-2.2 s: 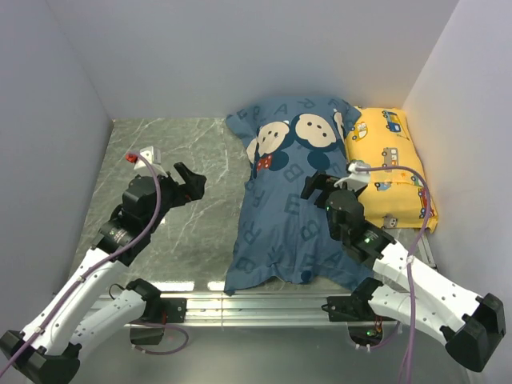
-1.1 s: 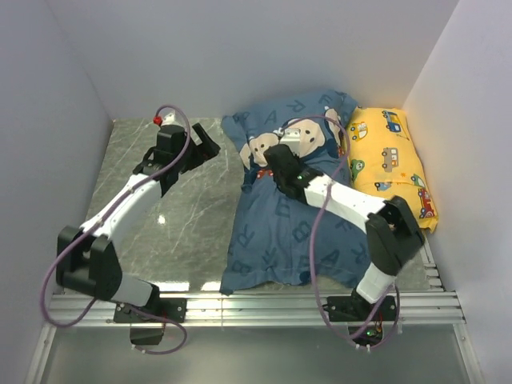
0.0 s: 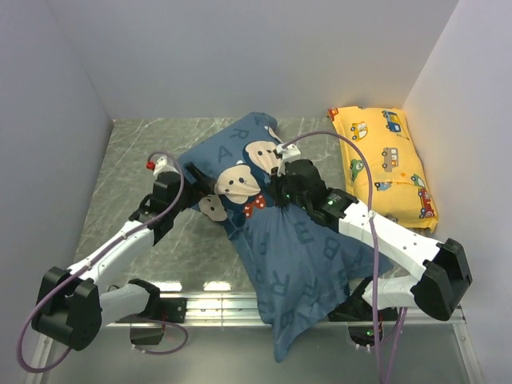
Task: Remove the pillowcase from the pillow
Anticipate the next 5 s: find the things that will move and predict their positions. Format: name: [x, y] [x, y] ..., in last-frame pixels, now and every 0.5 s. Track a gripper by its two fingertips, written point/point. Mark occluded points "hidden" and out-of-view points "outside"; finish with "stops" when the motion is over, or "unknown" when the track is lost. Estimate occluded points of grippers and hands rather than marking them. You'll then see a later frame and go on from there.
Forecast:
blue cartoon pillowcase: [278, 224] [267, 228] [257, 229] [220, 209] [202, 203] [181, 216] [182, 220] [185, 219] [195, 201] [196, 191] [196, 188]
robot's left gripper: [195, 194]/[214, 181] [200, 190]/[215, 181] [193, 183]/[193, 183] [187, 146]/[187, 146] [190, 130]/[190, 130] [195, 149]/[195, 149] [196, 145]/[210, 133] [191, 118]/[210, 106] [197, 154]/[218, 146] [209, 194]/[236, 191] [204, 202]/[235, 203]
robot's right gripper: [267, 190]/[267, 190] [262, 192]/[262, 192] [257, 187]/[257, 187] [227, 164]/[227, 164] [209, 179]/[209, 179] [223, 157]/[232, 161] [247, 188]/[261, 184] [240, 250]/[255, 243] [273, 187]/[274, 188] [272, 155]/[288, 156] [276, 175]/[293, 175]

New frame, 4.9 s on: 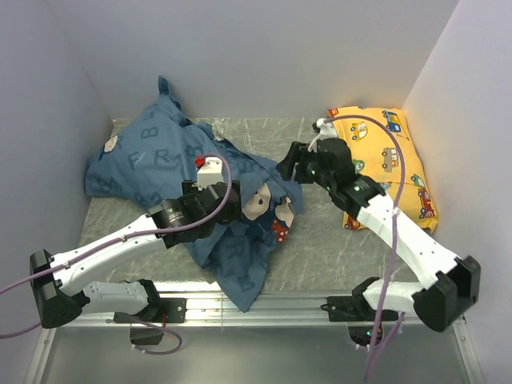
blue cartoon pillowcase: [196, 188] [196, 188] [196, 188] [196, 188] [196, 188] [193, 185] [192, 181] [192, 181] [190, 180] stops
robot's left gripper: [204, 201]/[235, 202] [208, 203]/[226, 204] [203, 197]/[226, 199] [208, 211]/[238, 218] [212, 208]/[222, 209] [184, 176]/[184, 176] [198, 173]/[198, 173] [203, 172]/[203, 172] [201, 170]/[201, 170] [196, 169]/[197, 169] [197, 171]/[212, 167]
robot's right gripper: [277, 166]/[294, 167] [253, 209]/[270, 205] [243, 219]/[250, 218] [248, 214]/[248, 214] [251, 213]/[251, 213] [269, 213]/[269, 213] [289, 202]/[289, 202] [249, 202]/[266, 200] [272, 224]/[272, 224] [275, 226]/[275, 226] [268, 226]/[268, 226]

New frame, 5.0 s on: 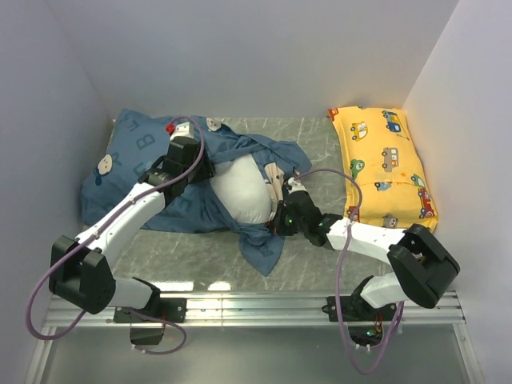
blue cartoon pillowcase: [187, 181] [187, 181] [187, 181] [187, 181] [187, 181] [187, 180] [188, 177] [189, 176] [193, 184] [195, 189] [192, 194]
white pillow: [184, 176] [184, 176] [184, 176] [184, 176] [184, 176] [184, 175] [182, 171] [182, 170] [189, 179] [193, 184] [196, 192]
robot's left gripper: [198, 172]/[212, 168] [201, 170]/[222, 167] [210, 171]/[231, 171] [218, 164]/[237, 165] [236, 191]/[263, 194] [242, 194]/[253, 195] [246, 174]/[246, 174] [238, 168]/[238, 168] [239, 196]/[239, 196] [248, 202]/[248, 202] [238, 216]/[238, 216]
robot's right gripper: [269, 227]/[269, 227] [269, 224]/[269, 224] [270, 223]/[270, 223] [270, 223]/[270, 223] [270, 223]/[270, 223] [271, 222]/[271, 222] [275, 222]/[275, 222] [275, 217]/[275, 217] [275, 200]/[283, 201] [264, 189]/[277, 188] [304, 171]/[304, 171]

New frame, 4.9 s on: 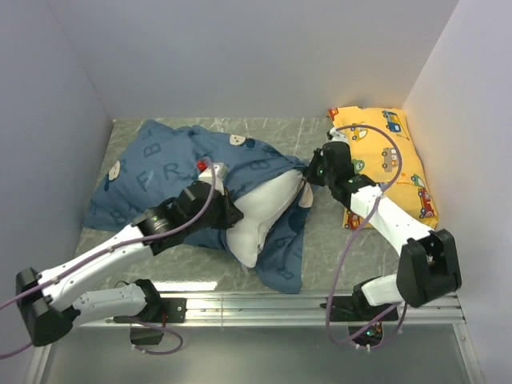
blue cartoon pillowcase: [194, 192] [186, 202] [186, 199] [187, 196] [195, 199] stops
white pillow: [196, 190] [197, 200] [198, 192] [200, 184] [208, 193] [211, 197] [211, 197] [221, 191] [225, 192] stops
robot's left gripper: [242, 215]/[242, 215] [236, 215]/[236, 215] [238, 174]/[238, 174] [232, 161]/[232, 161] [273, 180]/[273, 180] [249, 174]/[265, 170] [226, 182]/[243, 178] [188, 155]/[188, 155] [178, 155]/[186, 151] [173, 167]/[198, 160] [205, 221]/[227, 219]
robot's right gripper: [305, 172]/[306, 172] [270, 168]/[270, 169] [272, 161]/[279, 165] [297, 146]/[306, 153] [275, 182]/[290, 182] [277, 198]/[295, 198] [282, 201]/[282, 201] [290, 191]/[290, 191] [295, 189]/[295, 189] stops

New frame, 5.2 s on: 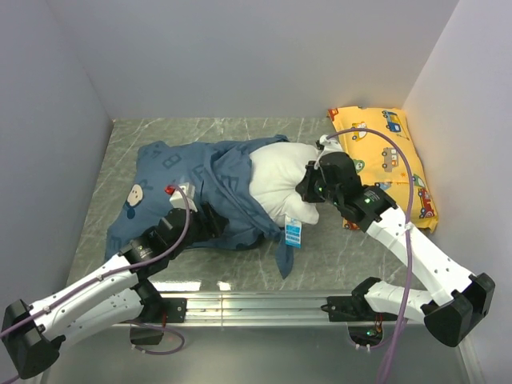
blue cartoon pillowcase: [196, 198] [191, 196] [176, 191] [156, 185] [151, 170] [158, 160] [164, 158] [166, 159] [170, 164] [190, 166] [198, 164]
white pillow: [227, 192] [226, 186] [210, 182] [188, 180] [186, 171] [196, 166] [202, 167] [204, 170] [206, 171] [217, 168] [222, 164]
robot's left gripper: [210, 222]/[227, 219] [178, 198]/[178, 198] [144, 158]/[144, 158] [172, 146]/[172, 146] [188, 141]/[188, 141] [201, 138]/[201, 138] [207, 139]/[211, 137] [217, 145]/[226, 142] [207, 133]/[232, 129] [180, 134]/[206, 130] [203, 198]/[226, 195]
robot's right gripper: [298, 188]/[298, 188] [298, 176]/[298, 176] [301, 175]/[301, 175] [261, 184]/[261, 184] [253, 176]/[258, 176] [286, 151]/[305, 152] [261, 215]/[281, 210] [249, 209]/[263, 206] [257, 206]/[257, 206] [270, 198]/[270, 198] [274, 189]/[274, 189]

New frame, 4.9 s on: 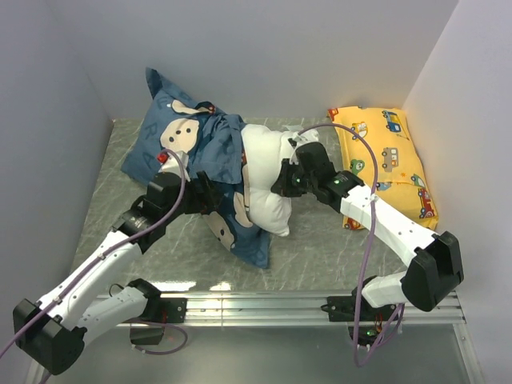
blue cartoon pillowcase: [198, 164] [198, 165] [187, 154] [187, 168] [184, 174] [186, 174] [195, 177] [205, 180] [206, 176] stops
white pillow: [222, 164] [222, 164] [235, 165] [240, 173] [240, 176] [238, 173] [245, 175] [252, 177] [251, 174] [252, 173] [254, 182]
robot's left gripper: [198, 196]/[222, 193] [217, 192]/[221, 191] [156, 175]/[156, 175] [167, 187]/[167, 187] [181, 188]/[181, 188] [184, 182]/[184, 182] [176, 154]/[195, 146] [154, 163]/[175, 150] [164, 200]/[184, 185] [173, 183]/[176, 181] [119, 165]/[119, 165]
robot's right gripper: [274, 189]/[274, 189] [274, 189]/[274, 189] [293, 175]/[293, 175] [302, 175]/[312, 177] [252, 191]/[276, 182] [248, 195]/[255, 192] [246, 165]/[246, 165] [266, 161]/[266, 161] [261, 152]/[261, 152] [265, 155]/[265, 155] [273, 158]/[273, 158]

